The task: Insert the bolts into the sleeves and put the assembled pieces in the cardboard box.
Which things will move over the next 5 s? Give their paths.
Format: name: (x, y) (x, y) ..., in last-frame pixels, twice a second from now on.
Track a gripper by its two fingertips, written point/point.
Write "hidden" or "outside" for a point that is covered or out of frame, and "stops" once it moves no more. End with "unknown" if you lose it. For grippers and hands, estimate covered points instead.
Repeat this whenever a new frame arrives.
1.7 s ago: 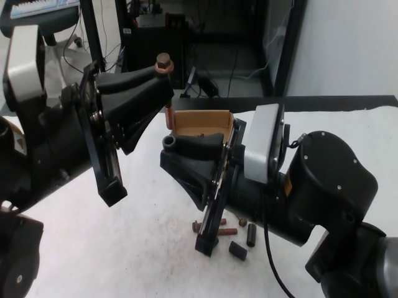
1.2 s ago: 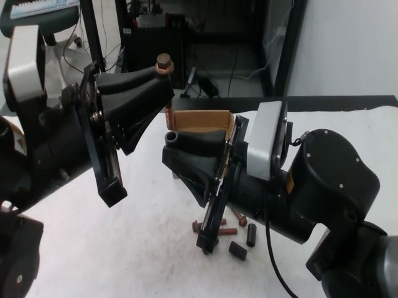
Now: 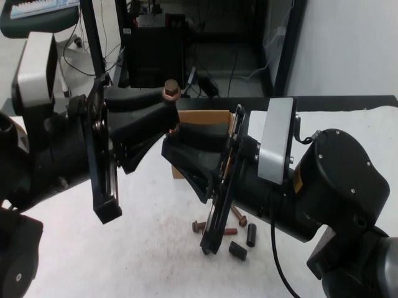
rusty bolt: (173, 113) (170, 109) (169, 115) (179, 149) (207, 134) (222, 113) (213, 121) (203, 128) (192, 142) stops
black sleeve: (174, 136) (174, 136) (174, 137) (179, 138) (205, 125) (225, 104) hidden hidden (195, 150) stops
left gripper: (176, 112)/(170, 97) (172, 113)/(165, 93) (168, 116)/(162, 91) (152, 98)/(147, 76) (104, 49)/(98, 39) (103, 93)/(97, 84) (104, 121)/(98, 113) (104, 149)/(99, 142) (107, 153)/(102, 144) (108, 157)/(104, 149) (110, 159)/(105, 152)
right gripper: (164, 148)/(178, 132) (165, 148)/(178, 132) (165, 148)/(178, 132) (170, 149)/(182, 134) (199, 132)/(208, 122) (215, 112)/(223, 104) (205, 118)/(212, 111) (195, 124)/(201, 118) (195, 130)/(203, 121) (201, 168)/(208, 157) (207, 201)/(211, 191)

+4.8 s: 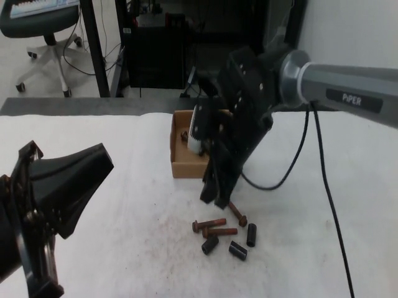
rusty bolt: (209, 225) (209, 222) (209, 219) (207, 217) (206, 217) (205, 216) (205, 215) (225, 135) (246, 55) (293, 96) (317, 120)
black sleeve: (210, 245) (213, 248) (216, 251) (216, 251) (216, 251) (216, 251) (216, 251) (216, 251) (216, 251) hidden (216, 251)
left gripper: (109, 159)/(105, 151) (110, 160)/(106, 153) (111, 162)/(107, 154) (112, 163)/(107, 155) (112, 163)/(108, 156) (112, 163)/(108, 156) (112, 163)/(108, 156) (125, 169)/(121, 161) (138, 174)/(135, 167) (199, 236)/(186, 224) (223, 257)/(206, 247)
right gripper: (206, 195)/(212, 184) (208, 210)/(209, 200) (209, 225)/(205, 217) (208, 227)/(201, 219) (207, 226)/(199, 218) (205, 224)/(199, 216) (200, 220)/(197, 211) (218, 133)/(220, 124) (236, 46)/(243, 36) (283, 85)/(289, 75) (307, 108)/(312, 98)

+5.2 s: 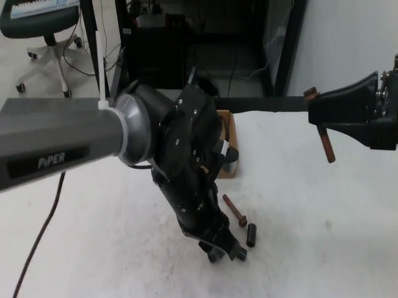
rusty bolt: (320, 125) (320, 125) (320, 125) (320, 126) (320, 126) (320, 126) (321, 57) (305, 11) (222, 53) (192, 63) (196, 61)
black sleeve: (216, 251) hidden hidden (215, 266) (218, 259) (216, 258) (209, 174) (201, 115) (195, 158) (187, 164) (178, 142)
left gripper: (223, 255)/(206, 246) (223, 266)/(206, 261) (223, 265)/(207, 260) (222, 274)/(207, 271) (224, 268)/(211, 263) (221, 265)/(208, 262) (214, 189)/(203, 180) (207, 137)/(198, 122) (201, 179)/(191, 163) (194, 186)/(183, 168) (186, 165)/(174, 146)
right gripper: (310, 112)/(315, 102) (310, 113)/(315, 103) (310, 113)/(315, 103) (310, 114)/(315, 104) (310, 114)/(315, 104) (310, 114)/(315, 104) outside outside (181, 52)/(190, 41) (185, 46)/(195, 35) (189, 48)/(200, 34)

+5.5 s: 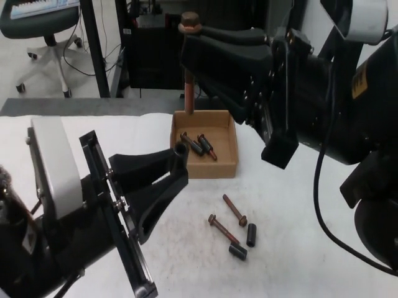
rusty bolt: (190, 63) (178, 79) (173, 85) (168, 91) (166, 86) (160, 76) (141, 73) (155, 111) (185, 93) (211, 99) (211, 114)
black sleeve: (180, 157) (176, 148) (172, 144) (169, 140) (164, 131) (156, 117) (144, 96) (154, 107) (184, 92) (212, 97) (212, 112)
left gripper: (185, 176)/(173, 156) (182, 166)/(171, 147) (179, 161)/(168, 143) (177, 156)/(165, 139) (172, 147)/(160, 130) (164, 134)/(152, 117) (152, 113)/(138, 97) (161, 119)/(149, 105) (188, 101)/(179, 92) (214, 101)/(207, 95) (213, 112)/(205, 107)
right gripper: (183, 51)/(195, 37) (171, 66)/(182, 50) (165, 75)/(177, 59) (160, 83)/(171, 68) (159, 80)/(172, 65) (158, 86)/(171, 67) (154, 123)/(158, 95) (174, 88)/(180, 73) (254, 14)/(261, 3) (304, 133)/(307, 126) (304, 140)/(306, 133)

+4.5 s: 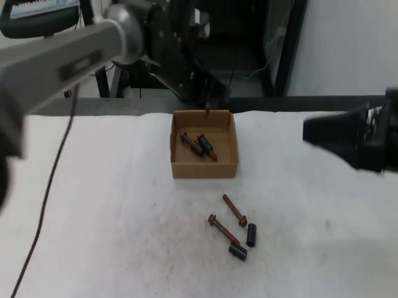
rusty bolt: (211, 99) (211, 114) (211, 129) (215, 142) (226, 145) (221, 145) (215, 147) hidden hidden (215, 147) (215, 147)
black sleeve: (212, 97) (212, 112) (211, 126) (214, 138) (225, 140) (221, 141) (213, 142) hidden hidden (213, 142) (213, 142)
left gripper: (214, 101)/(207, 95) (213, 112)/(205, 107) (212, 123)/(202, 118) (211, 121)/(199, 116) (200, 86)/(185, 79) (147, 143)/(135, 129) (111, 212)/(107, 204) (112, 213)/(108, 205) stops
right gripper: (304, 133)/(307, 126) (304, 140)/(306, 133) (304, 147)/(306, 141) (304, 155)/(306, 148) (294, 172)/(296, 165) (257, 210)/(259, 202) (236, 200)/(239, 191) (215, 228)/(213, 214) (216, 231)/(215, 217) (217, 234)/(217, 221) (211, 232)/(211, 222)

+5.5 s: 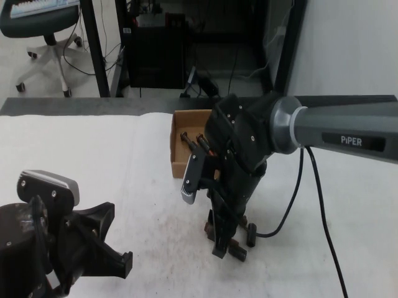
rusty bolt: (221, 235) (221, 235) (221, 236) (221, 221) (222, 197) (273, 116) (323, 84) (334, 83) (328, 85) (345, 86) (357, 86)
left gripper: (111, 216)/(108, 208) (111, 216)/(108, 208) (111, 216)/(108, 208) (118, 207)/(114, 199) (129, 192)/(125, 184) (165, 176)/(159, 167) (215, 208)/(210, 198) (236, 244)/(239, 229) (225, 257)/(232, 240) (230, 263)/(237, 245) (233, 269)/(239, 250)
right gripper: (211, 240)/(213, 228) (211, 239)/(213, 227) (211, 240)/(213, 229) (211, 225)/(214, 215) (212, 198)/(216, 189) (260, 114)/(264, 104) (308, 82)/(314, 71) (319, 80)/(325, 69) (313, 81)/(320, 70) (330, 82)/(336, 71) (343, 83)/(348, 71)

